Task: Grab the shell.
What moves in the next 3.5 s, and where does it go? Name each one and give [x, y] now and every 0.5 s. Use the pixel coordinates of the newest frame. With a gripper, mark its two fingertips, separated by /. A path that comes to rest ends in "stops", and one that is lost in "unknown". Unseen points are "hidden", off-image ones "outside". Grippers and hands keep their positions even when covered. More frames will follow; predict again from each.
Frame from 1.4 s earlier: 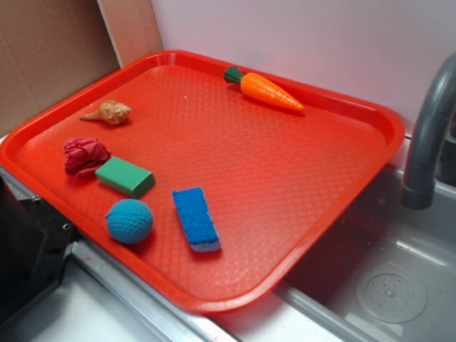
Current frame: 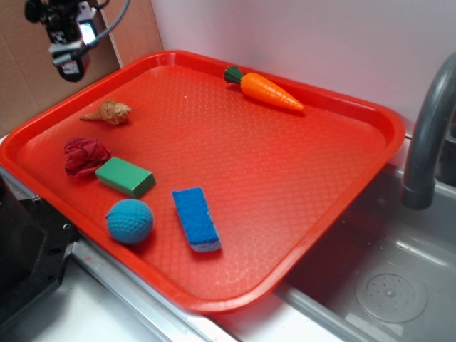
brown spiral seashell: [110, 113] [110, 113] [110, 113] [109, 111] [109, 110] [108, 106] [104, 95] [67, 17]
robot's right gripper: [99, 47]/[90, 73] [128, 71]/[114, 96] [128, 71]/[115, 96] [133, 84]/[121, 111] [143, 105]/[132, 128] [144, 108]/[138, 124] [140, 93]/[133, 109] [124, 0]/[125, 16]

